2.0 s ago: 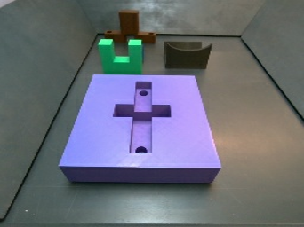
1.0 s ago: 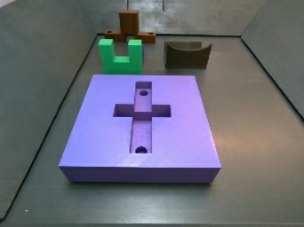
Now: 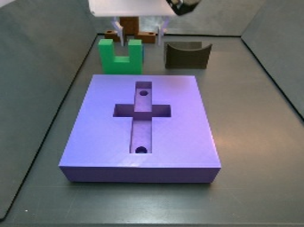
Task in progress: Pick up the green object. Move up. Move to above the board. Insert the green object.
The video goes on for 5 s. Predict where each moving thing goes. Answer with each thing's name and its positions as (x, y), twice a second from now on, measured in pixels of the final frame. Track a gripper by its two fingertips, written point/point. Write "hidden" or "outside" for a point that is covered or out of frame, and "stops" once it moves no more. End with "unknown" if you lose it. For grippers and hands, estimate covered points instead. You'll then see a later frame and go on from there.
green U-shaped block: (121, 58) (121, 58) (121, 58) (121, 58) (118, 58) (117, 59) (119, 55) (117, 41) (113, 0) hidden hidden
gripper: (157, 44)/(124, 45) (152, 53)/(119, 52) (151, 51)/(119, 50) (151, 53)/(118, 52) (139, 53)/(125, 53) (139, 53)/(124, 53) (140, 50)/(126, 50) (139, 31)/(123, 31) outside outside outside

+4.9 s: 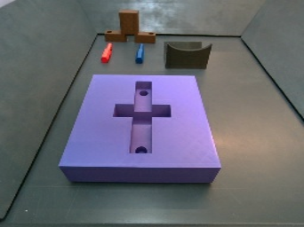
green U-shaped block: hidden (136, 2) (160, 34) (160, 55) (163, 69) (155, 78) (148, 85) (139, 85) (143, 87) (140, 90) (138, 94)
gripper: outside outside (201, 13)/(173, 15) (199, 38)/(171, 40) (200, 55)/(175, 56) (190, 66)/(166, 66) (183, 75)/(159, 76) (171, 71)/(147, 72) (179, 77)/(155, 79) (173, 78)/(149, 79) (171, 80)/(148, 80)

